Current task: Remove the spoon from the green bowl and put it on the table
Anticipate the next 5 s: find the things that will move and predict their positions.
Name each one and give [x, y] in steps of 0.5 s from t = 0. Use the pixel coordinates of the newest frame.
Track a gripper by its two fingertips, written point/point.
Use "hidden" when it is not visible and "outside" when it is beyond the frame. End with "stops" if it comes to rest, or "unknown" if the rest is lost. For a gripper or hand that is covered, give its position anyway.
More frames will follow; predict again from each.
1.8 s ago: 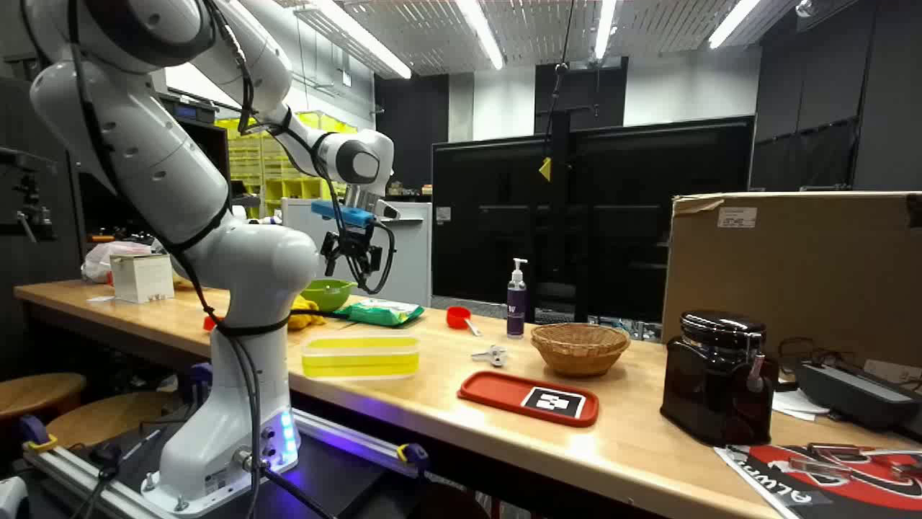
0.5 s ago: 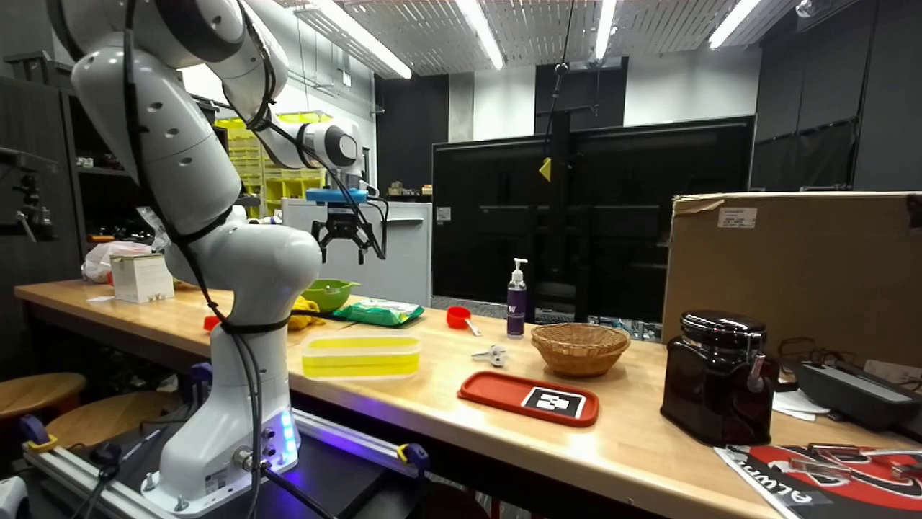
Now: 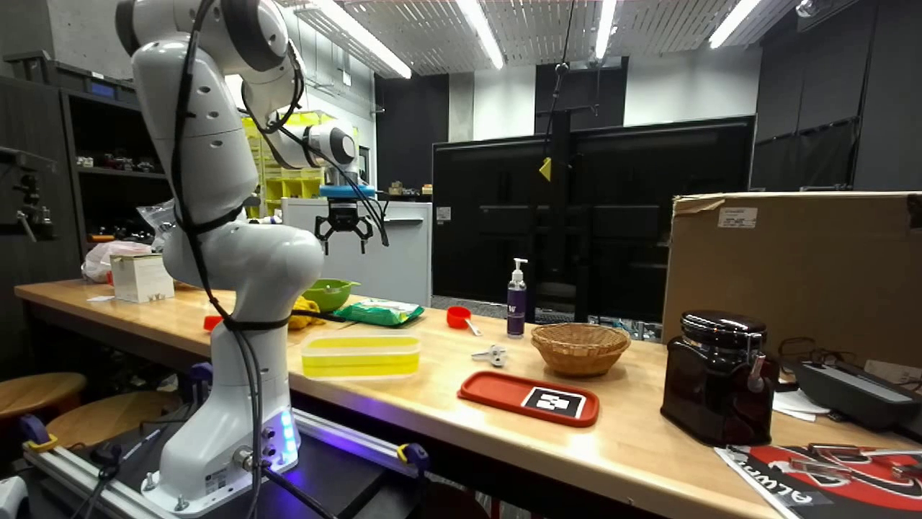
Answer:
gripper: [362, 255]/[330, 256] [338, 254]/[309, 253] [320, 255]/[293, 253] [320, 266]/[295, 265] [335, 276]/[311, 277] [341, 278]/[316, 278] [348, 285]/[321, 285] [344, 290]/[317, 288] [339, 294]/[312, 290] [337, 295]/[311, 291] [327, 297]/[317, 296]

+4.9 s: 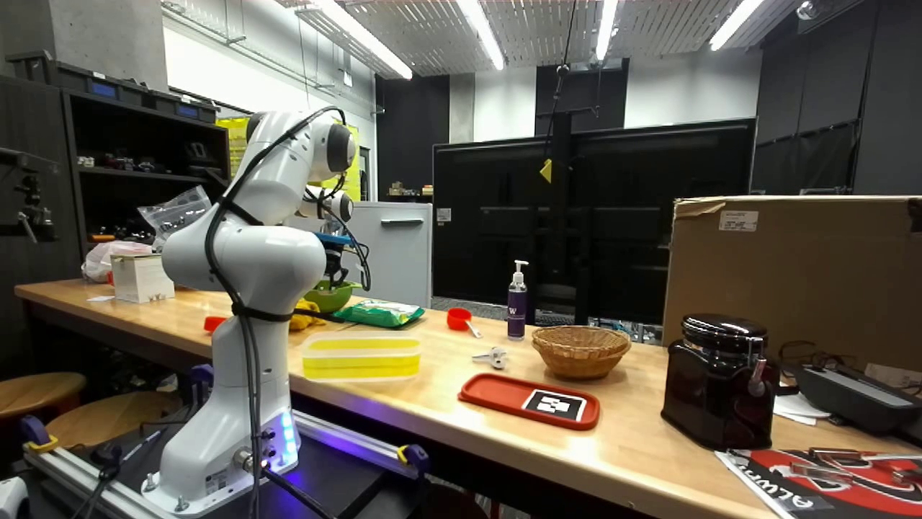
metal spoon: [330, 288] [324, 284] [322, 273] [322, 262] [321, 251] [325, 249] [329, 246] [334, 241] [332, 252] [324, 273] [319, 295]
gripper: [329, 297]/[316, 295] [321, 289]/[318, 289] [317, 271]/[314, 270] [315, 255]/[312, 255] [318, 242]/[314, 241] [322, 237]/[318, 237] [327, 229]/[324, 230] [328, 226]/[325, 227] [323, 240]/[320, 240] [312, 266]/[309, 266] [303, 294]/[300, 294]

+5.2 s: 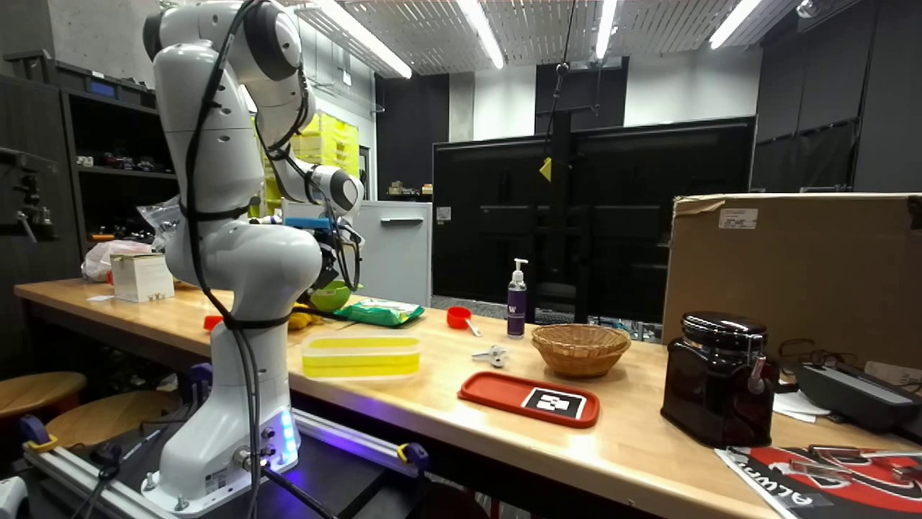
metal spoon: [317, 303] [328, 305] [340, 308] [351, 309] [354, 318] [351, 328] stops
gripper: [303, 304]/[301, 303] [323, 319]/[319, 318] [334, 313]/[331, 312] [345, 309]/[341, 308] [346, 319]/[343, 318] [342, 334]/[339, 333] [337, 343]/[328, 338] [340, 341]/[316, 329] [338, 312]/[309, 302] [331, 277]/[302, 272] [320, 254]/[293, 253]

